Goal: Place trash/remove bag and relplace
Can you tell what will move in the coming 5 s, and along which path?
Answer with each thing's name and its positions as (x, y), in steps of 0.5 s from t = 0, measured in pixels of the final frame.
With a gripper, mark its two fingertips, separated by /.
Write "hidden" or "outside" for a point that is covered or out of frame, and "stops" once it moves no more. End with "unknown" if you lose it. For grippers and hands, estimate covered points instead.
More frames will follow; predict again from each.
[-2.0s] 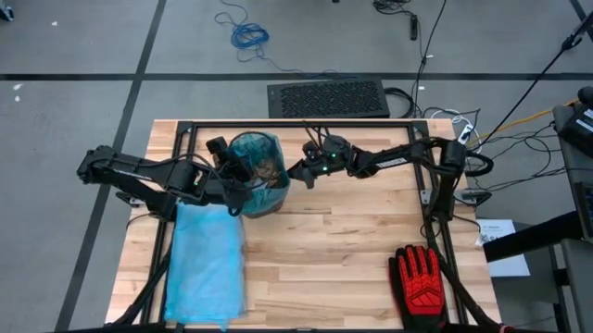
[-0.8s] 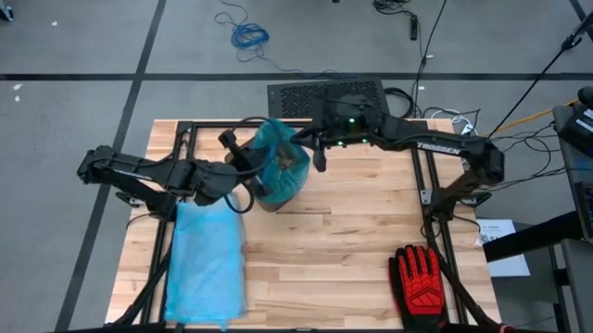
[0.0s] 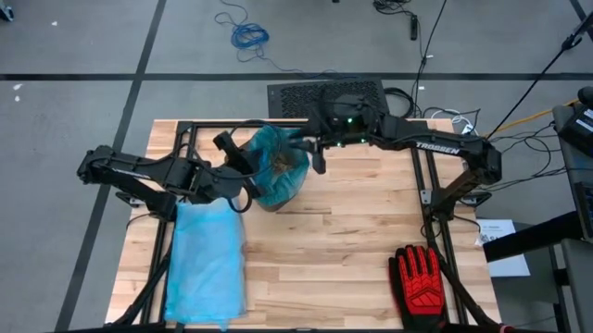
robot's right gripper: (288, 143)/(288, 138) (304, 132)/(306, 123) (296, 134)/(296, 132) (309, 135)/(309, 134) (316, 184)/(312, 170) (299, 201)/(299, 193) (289, 192)/(289, 187) (283, 175)/(283, 174) (282, 169)/(282, 169) (292, 164)/(292, 163) (298, 137)/(300, 128)

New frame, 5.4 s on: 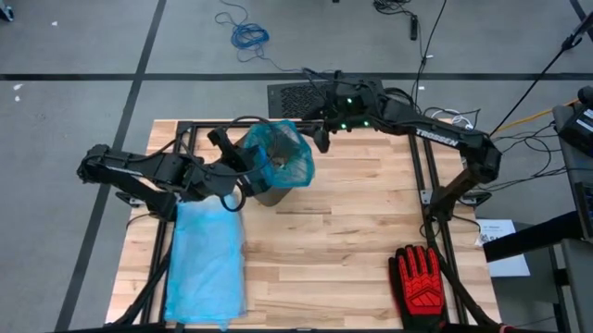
robot's left gripper: (259, 146)/(259, 146) (259, 146)/(259, 146) (259, 146)/(259, 146) (260, 133)/(260, 133) (262, 144)/(262, 144) (261, 141)/(261, 141) (261, 137)/(261, 137) (268, 137)/(268, 138) (279, 132)/(281, 138) stops
robot's right gripper: (298, 130)/(302, 119) (289, 133)/(290, 128) (290, 121)/(290, 121) (291, 122)/(291, 122) (289, 126)/(289, 125) (292, 133)/(291, 119) (287, 142)/(286, 127) (288, 140)/(287, 137) (287, 142)/(286, 142) (286, 146)/(286, 139) (278, 142)/(278, 139)

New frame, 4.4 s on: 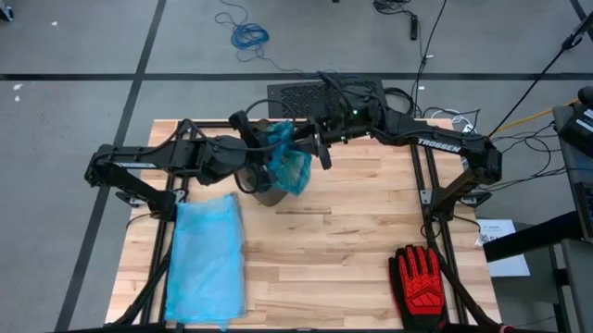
filled blue trash bag: (284, 158) (283, 157) (283, 156) (282, 152) (283, 151) (284, 151) (285, 150) (285, 149) (276, 147) (273, 145) (272, 144)
robot's left gripper: (278, 131)/(281, 138) (278, 130)/(281, 136) (271, 127)/(274, 133) (254, 141)/(257, 147) (266, 157)/(269, 162) (260, 151)/(264, 155) (270, 145)/(278, 155) (281, 139)/(286, 145) (282, 145)/(282, 145) (280, 146)/(280, 146) (277, 146)/(277, 146)
robot's right gripper: (287, 146)/(286, 140) (278, 144)/(278, 138) (279, 138)/(279, 138) (283, 130)/(283, 130) (284, 131)/(284, 131) (285, 135)/(285, 135) (285, 133)/(285, 133) (283, 135)/(283, 135) (286, 124)/(286, 124) (291, 116)/(291, 116) (295, 110)/(295, 110)

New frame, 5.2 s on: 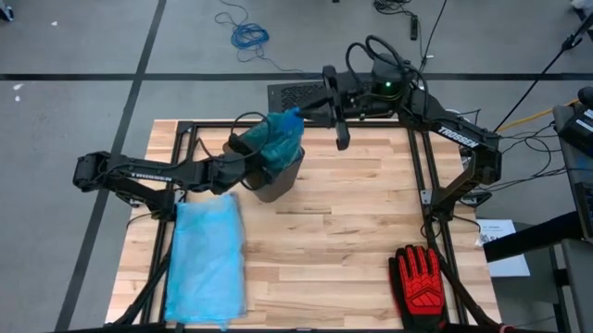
filled blue trash bag: (271, 144) (275, 153) (271, 152) (270, 151) (270, 152) (270, 153) (269, 154) (268, 156) (266, 157) stops
robot's left gripper: (275, 146)/(275, 146) (267, 142)/(269, 145) (245, 138)/(250, 145) (241, 139)/(246, 146) (250, 156)/(254, 163) (237, 146)/(244, 162) (228, 133)/(237, 149) (252, 129)/(261, 145) (259, 113)/(267, 131) (275, 119)/(280, 135) (277, 126)/(277, 127)
robot's right gripper: (295, 113)/(295, 113) (290, 129)/(290, 129) (290, 121)/(290, 121) (290, 121)/(290, 121) (288, 122)/(288, 122) (287, 123)/(287, 123) (287, 123)/(287, 123) (286, 134)/(286, 119) (289, 137)/(288, 122) (290, 138)/(289, 124) (293, 142)/(292, 128)

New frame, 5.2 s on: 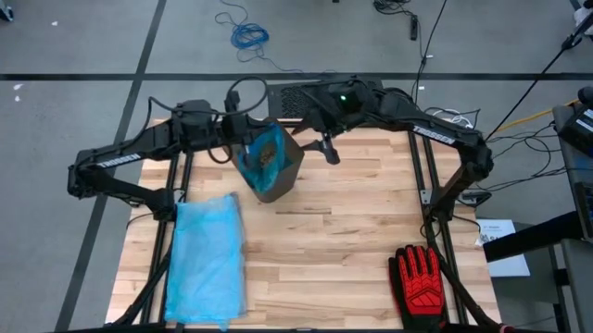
filled blue trash bag: (260, 159) (259, 160) (258, 159) (256, 158) (256, 159) (256, 160) (255, 160) (253, 161) (252, 164) (249, 169) (250, 162)
robot's left gripper: (276, 125)/(276, 125) (274, 131)/(274, 131) (271, 126)/(271, 126) (248, 116)/(248, 116) (239, 112)/(239, 112) (236, 109)/(236, 109) (238, 108)/(239, 112) (238, 110)/(239, 114) (240, 110)/(241, 114) (243, 110)/(244, 114) (234, 103)/(236, 108)
robot's right gripper: (296, 149)/(291, 135) (271, 152)/(265, 138) (259, 157)/(259, 157) (260, 153)/(260, 153) (261, 157)/(261, 157) (263, 161)/(263, 160) (268, 157)/(265, 143) (266, 160)/(261, 140) (248, 181)/(241, 161) (240, 183)/(235, 168) (240, 164)/(240, 164)

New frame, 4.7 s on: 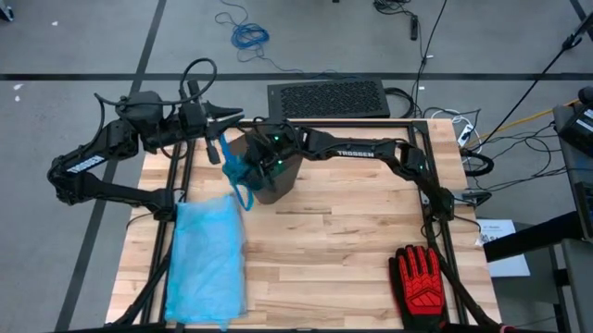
filled blue trash bag: (247, 170) (251, 156) (278, 124) (340, 81) (369, 105) (374, 128) (378, 144) stops
robot's left gripper: (243, 110)/(244, 114) (223, 96)/(225, 100) (215, 98)/(217, 103) (217, 102)/(219, 106) (218, 103)/(219, 107) (220, 106)/(221, 110) (235, 110)/(237, 114) (238, 110)/(240, 114) (238, 115)/(240, 119) (237, 129)/(238, 133) (237, 134)/(238, 138)
robot's right gripper: (237, 178)/(236, 173) (242, 149)/(242, 149) (263, 100)/(263, 100) (343, 40)/(343, 40) (364, 78)/(364, 78) (380, 109)/(380, 109) (388, 127)/(388, 127) (388, 138)/(388, 138) (386, 130)/(388, 130) (388, 123)/(401, 120) (388, 129)/(403, 126)

